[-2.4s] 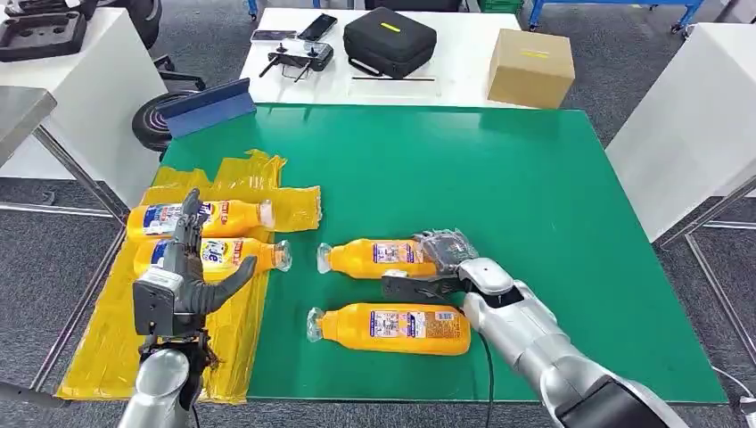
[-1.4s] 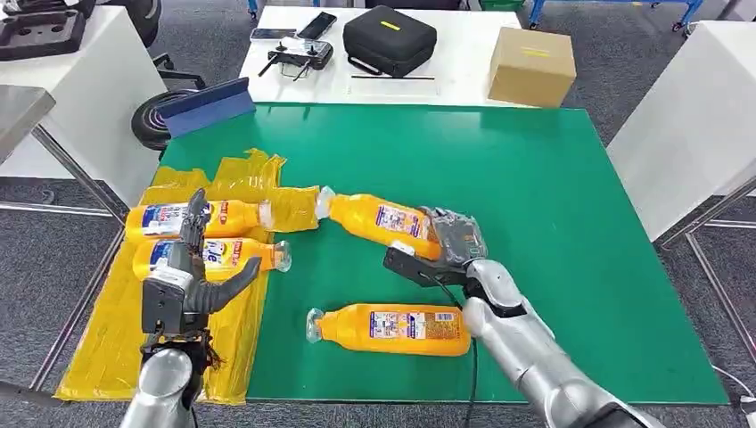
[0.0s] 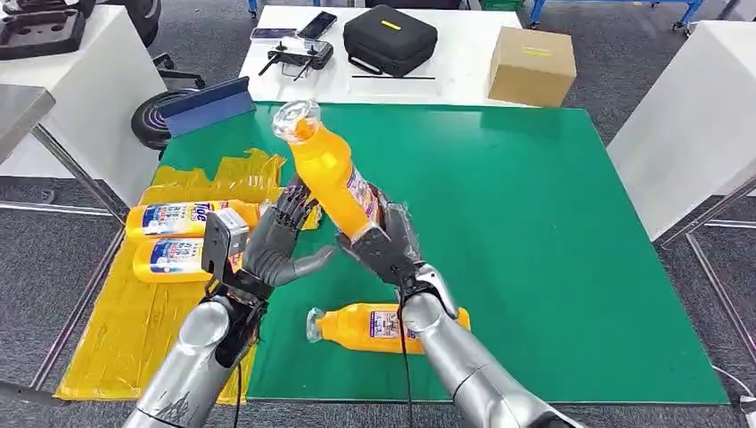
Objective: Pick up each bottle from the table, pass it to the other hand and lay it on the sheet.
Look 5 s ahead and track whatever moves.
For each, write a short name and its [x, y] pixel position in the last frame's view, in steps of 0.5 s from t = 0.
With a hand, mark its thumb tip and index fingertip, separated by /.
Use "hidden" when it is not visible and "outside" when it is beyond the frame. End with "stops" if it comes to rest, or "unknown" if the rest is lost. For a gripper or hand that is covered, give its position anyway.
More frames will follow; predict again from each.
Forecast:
orange detergent bottle: [333, 177] [308, 201] [294, 214] [285, 222] [277, 225] [273, 226] [268, 223] [254, 216] [214, 208] [171, 197] [179, 174]
left robot hand: [332, 249]/[305, 180] [332, 247]/[305, 177] [332, 245]/[311, 169] [326, 247]/[305, 175] [319, 247]/[299, 192] [317, 246]/[295, 201] [313, 242]/[291, 200] [297, 230]/[274, 192] [252, 225]/[220, 179] [199, 226]/[162, 165] [189, 206]/[179, 142]
right robot hand: [343, 239]/[367, 186] [334, 251]/[344, 193] [325, 260]/[324, 201] [319, 267]/[310, 207] [313, 268]/[304, 210] [310, 268]/[299, 210] [307, 269]/[294, 206] [300, 271]/[301, 205] [332, 276]/[338, 205] [377, 283]/[381, 205] [374, 292]/[376, 214]

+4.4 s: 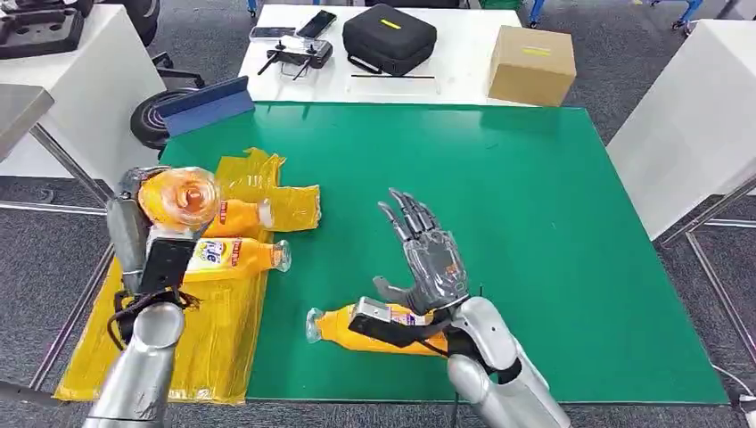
orange detergent bottle: [170, 201] [175, 182] [194, 140] [214, 164] [209, 177] [228, 158] [252, 124] [257, 116] stops
left robot hand: [203, 228]/[159, 169] [183, 215]/[172, 150] [210, 169]/[206, 110] [224, 193]/[228, 137] [222, 202]/[222, 148] [227, 198]/[221, 137] [246, 199]/[224, 135] [253, 197]/[196, 140] [210, 213]/[143, 172] [204, 220]/[135, 184] [208, 225]/[139, 190]
right robot hand: [377, 281]/[380, 203] [378, 287]/[382, 209] [360, 309]/[352, 231] [361, 329]/[347, 252] [364, 333]/[348, 258] [368, 337]/[352, 263] [382, 350]/[362, 278] [408, 372]/[383, 301] [442, 354]/[423, 279] [436, 351]/[418, 280] [419, 354]/[402, 288]

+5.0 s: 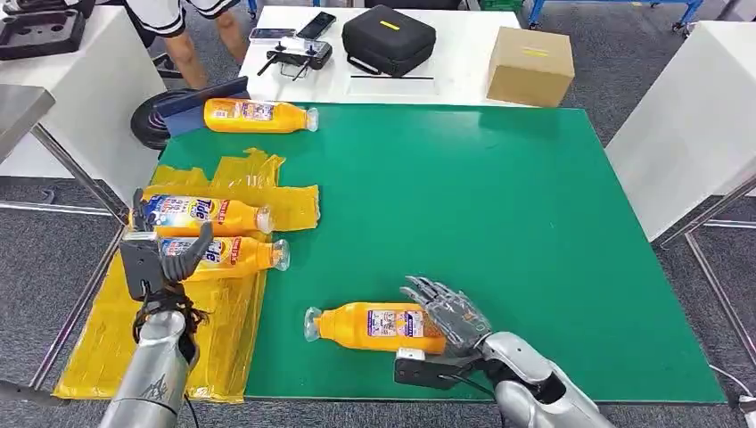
orange detergent bottle: [391, 328] [390, 310] [389, 293] [389, 279] [389, 279] [389, 279] [386, 255] [391, 206] [356, 198] [318, 194] [297, 188]
left robot hand: [208, 225]/[139, 190] [207, 230]/[137, 194] [206, 235]/[134, 198] [206, 238]/[132, 201] [207, 236]/[132, 199] [208, 234]/[131, 197] [217, 239]/[145, 194] [250, 241]/[189, 184] [281, 244]/[241, 183] [307, 243]/[281, 178] [320, 237]/[294, 173]
right robot hand: [419, 354]/[402, 288] [411, 340]/[401, 278] [402, 327]/[401, 267] [396, 317]/[400, 259] [398, 316]/[399, 260] [399, 314]/[397, 260] [398, 301]/[404, 240] [396, 259]/[421, 196] [365, 257]/[384, 189] [335, 258]/[346, 186] [324, 258]/[326, 179]
human hand on the left: outside outside outside outside outside outside outside outside [131, 30]/[138, 45] [179, 32]/[187, 45] [170, 28]/[177, 42]

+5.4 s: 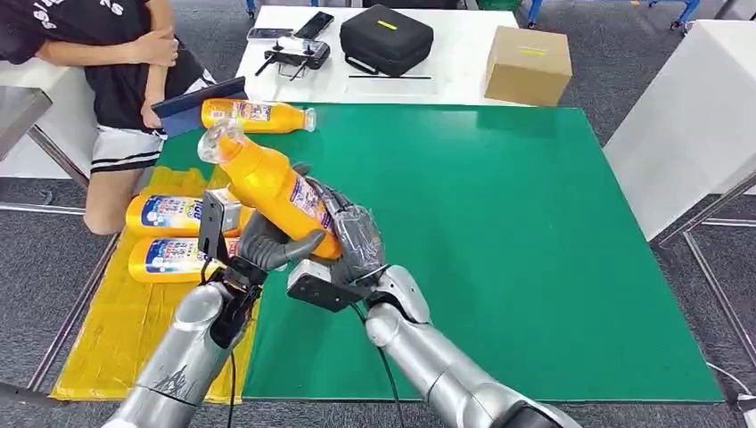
orange detergent bottle: [275, 194] [266, 207] [259, 214] [257, 215] [267, 222] [281, 230] [288, 235] [284, 235] [278, 229] [271, 221] [265, 217]
left robot hand: [323, 233]/[302, 167] [318, 235]/[297, 176] [311, 239]/[288, 183] [309, 241]/[284, 184] [304, 237]/[276, 180] [298, 232]/[267, 174] [293, 229]/[260, 170] [290, 228]/[258, 170] [286, 222]/[262, 168] [282, 215]/[268, 166] [278, 210]/[268, 170]
right robot hand: [310, 265]/[306, 179] [297, 268]/[295, 189] [291, 271]/[287, 195] [290, 272]/[284, 196] [297, 275]/[293, 204] [306, 278]/[306, 213] [311, 281]/[312, 219] [309, 281]/[310, 219] [306, 274]/[304, 210] [302, 265]/[298, 200] [298, 259]/[292, 194]
human hand on the left: [171, 31]/[178, 43] [180, 41]/[184, 52] [176, 39]/[187, 48] [168, 69]/[181, 84] [169, 72]/[181, 87] [171, 68]/[182, 83] [172, 67]/[183, 82] [170, 69]/[182, 85] stops
human hand on the right: [147, 122]/[155, 128] [149, 124]/[158, 131] [184, 83]/[194, 89] [224, 65]/[227, 77] [232, 61]/[234, 74] stops

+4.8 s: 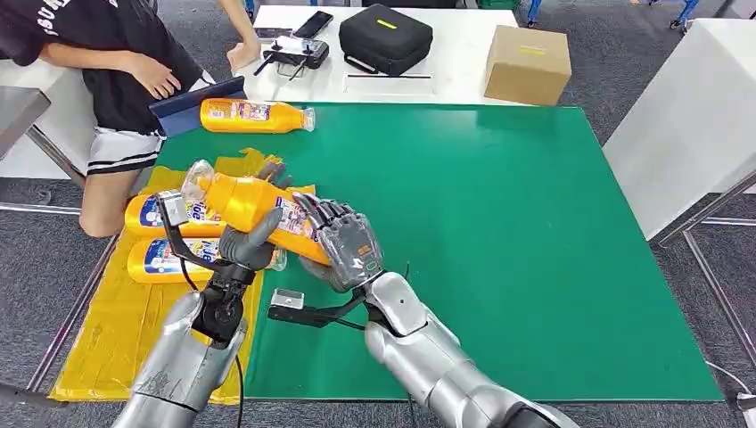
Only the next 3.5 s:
orange detergent bottle: [267, 216] [261, 218] [261, 218] [243, 212] [196, 207] [151, 183] [164, 166] [198, 176]
left robot hand: [280, 210]/[272, 164] [275, 208]/[262, 179] [278, 208]/[262, 179] [257, 201]/[240, 173] [224, 200]/[197, 172] [191, 196]/[170, 151] [196, 201]/[201, 145] [224, 220]/[244, 171]
right robot hand: [300, 259]/[294, 194] [295, 260]/[288, 194] [295, 260]/[288, 194] [299, 281]/[300, 209] [324, 302]/[337, 223] [372, 315]/[403, 232] [397, 317]/[436, 235] [396, 314]/[433, 233]

